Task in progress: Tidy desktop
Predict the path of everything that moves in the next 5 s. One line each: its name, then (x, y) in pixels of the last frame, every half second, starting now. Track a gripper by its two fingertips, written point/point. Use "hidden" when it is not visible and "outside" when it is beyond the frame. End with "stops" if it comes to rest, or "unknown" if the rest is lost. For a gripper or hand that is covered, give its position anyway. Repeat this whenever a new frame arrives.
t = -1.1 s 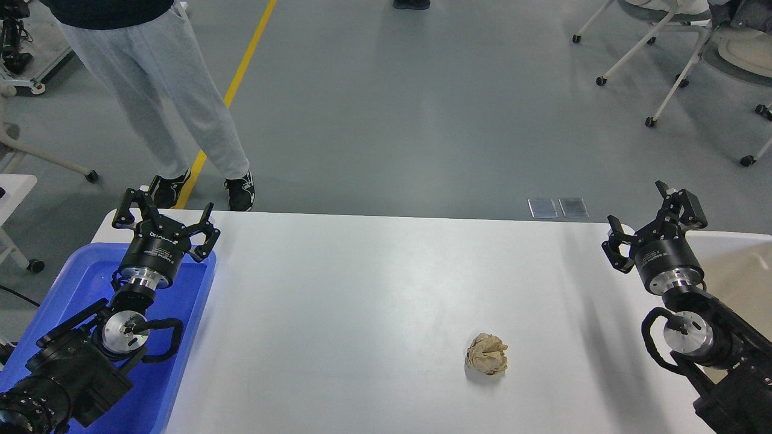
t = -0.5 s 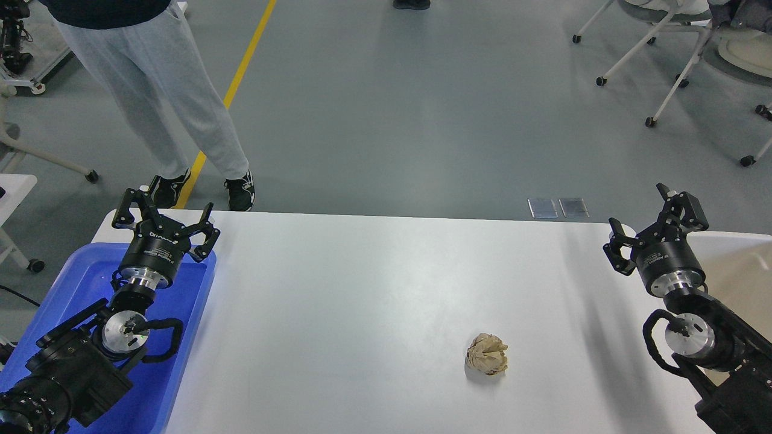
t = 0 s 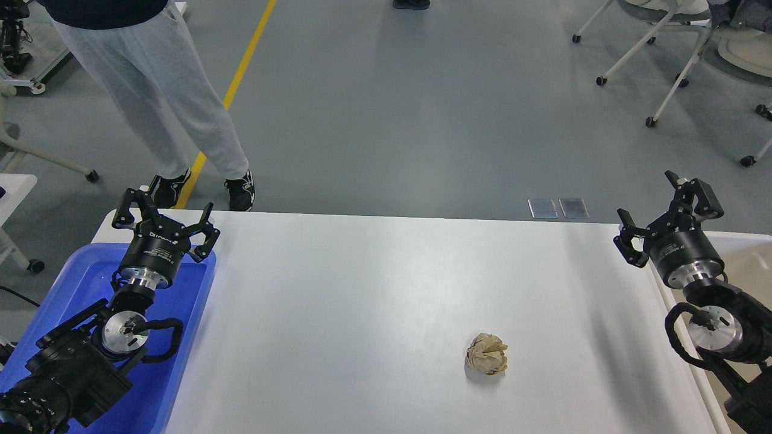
crumpled brown paper ball: (487, 354) (487, 354) (487, 354) (487, 354) (487, 354) (487, 354) (487, 354) (487, 354) (487, 354) (486, 348) (482, 336)
robot's right gripper: (674, 174)/(629, 206) (671, 154)/(634, 196) (586, 169)/(586, 211) (501, 197)/(530, 218) (449, 259)/(485, 246) (432, 335)/(461, 305) (444, 353)/(468, 317) (457, 368)/(478, 332) (462, 366)/(482, 332) (472, 346)/(472, 346) (470, 339)/(470, 339)

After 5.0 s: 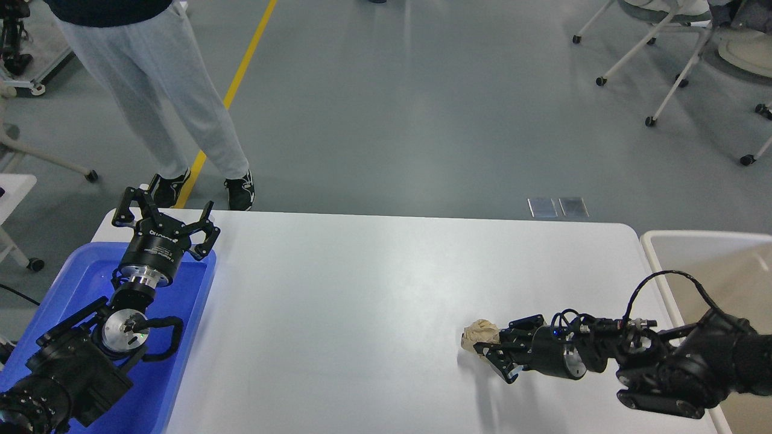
crumpled brown paper ball: (481, 338) (503, 275) (536, 187) hidden hidden hidden hidden hidden hidden hidden hidden
robot's right gripper: (470, 340)/(470, 340) (484, 282)/(484, 282) (516, 177)/(516, 177) (609, 160)/(609, 160) (737, 206)/(737, 206) outside outside outside outside outside outside

